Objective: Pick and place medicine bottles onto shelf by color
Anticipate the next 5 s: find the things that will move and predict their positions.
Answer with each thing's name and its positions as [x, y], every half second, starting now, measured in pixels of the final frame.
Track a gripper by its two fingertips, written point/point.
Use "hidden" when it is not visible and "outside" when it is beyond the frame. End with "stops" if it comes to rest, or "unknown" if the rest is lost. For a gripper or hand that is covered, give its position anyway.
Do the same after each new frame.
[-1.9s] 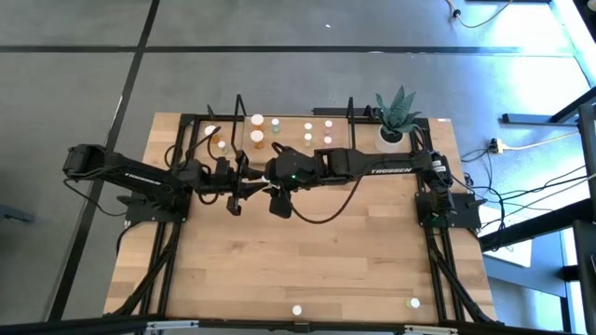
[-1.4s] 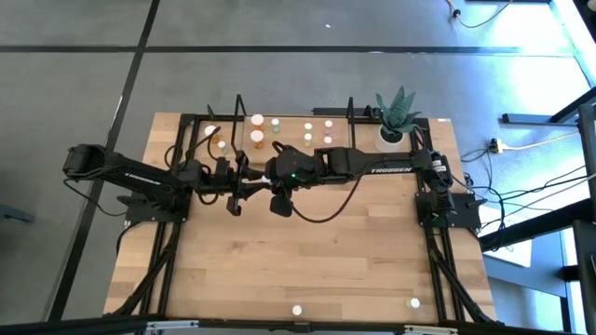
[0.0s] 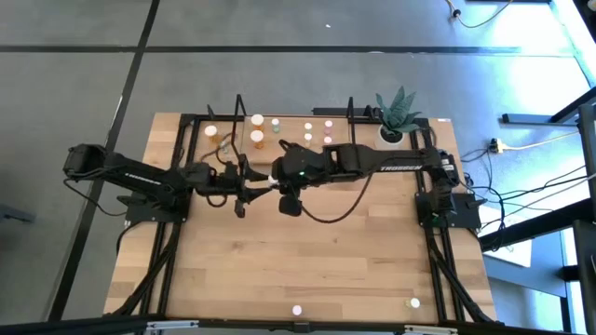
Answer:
small green bottle with white cap: [273, 182] [288, 184] [303, 186] [302, 195] [296, 206] stops
robot's left gripper: [273, 179]/[272, 189] [273, 181]/[273, 191] [273, 183]/[273, 192] [273, 183]/[273, 193] [273, 182]/[273, 192] [272, 181]/[273, 191] [272, 181]/[273, 191] [272, 181]/[273, 191] [272, 182]/[273, 192] [272, 185]/[272, 196] [274, 195]/[274, 205]
robot's right gripper: [272, 187]/[273, 180] [302, 179]/[302, 172] [303, 190]/[303, 183] [298, 206]/[298, 199] [291, 212]/[291, 206] [291, 216]/[291, 210] [292, 213]/[292, 206] [292, 216]/[292, 204] [290, 217]/[291, 204] [291, 211]/[292, 198] [305, 208]/[305, 192]

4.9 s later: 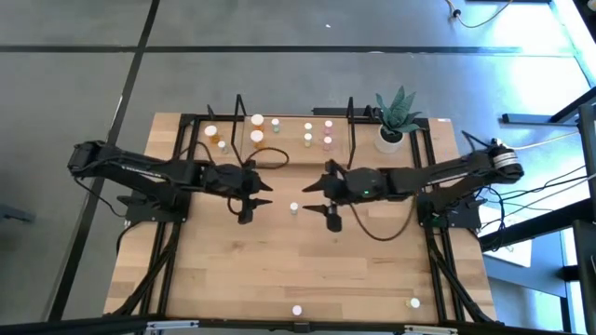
robot's left gripper: [273, 191]/[272, 201] [289, 201]/[289, 211] [291, 204]/[291, 214] [291, 204]/[291, 214] [293, 203]/[293, 213] [293, 200]/[293, 213] [294, 199]/[294, 213] [295, 201]/[294, 214] [298, 202]/[297, 213] [297, 205]/[297, 212] [296, 199]/[296, 204]
robot's right gripper: [303, 207]/[303, 192] [308, 211]/[307, 194] [321, 215]/[322, 201] stops

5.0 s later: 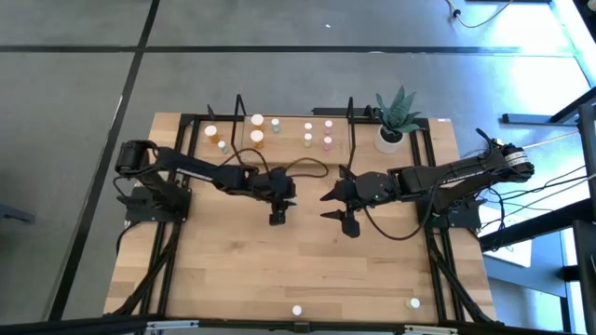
small green bottle with white cap: [292, 201] [280, 171] [274, 149] hidden hidden hidden hidden hidden hidden hidden hidden
robot's left gripper: [296, 199]/[296, 204] [284, 169]/[285, 174] [276, 140]/[279, 144] [277, 144]/[280, 149] [277, 138]/[280, 142] [276, 131]/[279, 135] stops
robot's right gripper: [321, 215]/[321, 201] [321, 215]/[321, 201] [321, 215]/[321, 201] [319, 197]/[322, 182] [322, 179]/[328, 166] stops

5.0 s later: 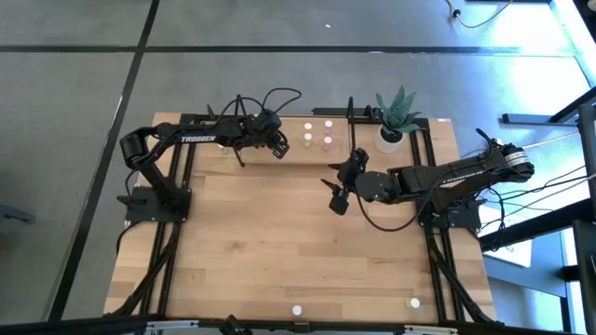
robot's left gripper: [275, 134]/[279, 137] [274, 133]/[279, 137] [274, 133]/[279, 137] [273, 133]/[279, 137] [274, 134]/[279, 138] [274, 134]/[280, 138] [274, 134]/[280, 137] [272, 132]/[281, 138] [273, 127]/[282, 133] [269, 138]/[275, 149] [250, 190]/[251, 203]

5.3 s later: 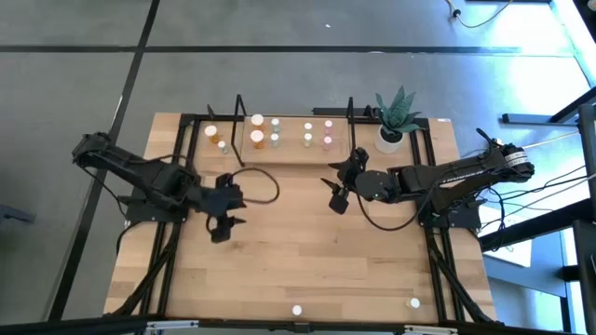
robot's right gripper: [321, 179]/[328, 165] [326, 214]/[326, 199] [385, 262]/[380, 247] [415, 292]/[410, 277] [420, 301]/[415, 285] [413, 307]/[410, 291] [417, 312]/[413, 296] [424, 307]/[422, 289] [422, 313]/[420, 296] [418, 321]/[416, 303] [416, 311]/[414, 294]

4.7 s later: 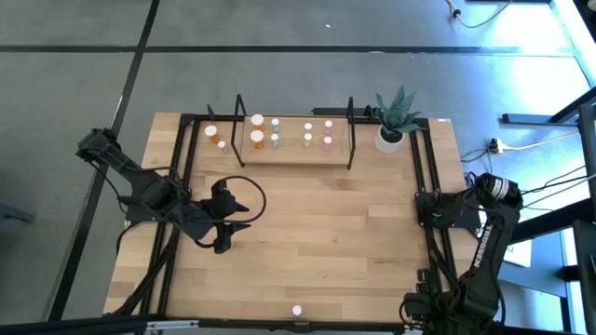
robot's left gripper: [249, 211]/[251, 225] [249, 211]/[251, 225] [249, 211]/[251, 225] [250, 218]/[250, 233] [257, 224]/[256, 239] [257, 224]/[256, 239] [257, 224]/[255, 239] [257, 224]/[255, 239] [257, 224]/[255, 239] [259, 219]/[258, 235] [259, 219]/[258, 234]
robot's right gripper: [417, 318]/[415, 300] [418, 312]/[416, 296] [417, 312]/[415, 296] [415, 311]/[413, 295] [414, 310]/[413, 296] [407, 304]/[407, 296] [379, 292]/[381, 284] [351, 263]/[353, 255] [327, 226]/[329, 219] [323, 215]/[325, 209] [323, 216]/[326, 209]

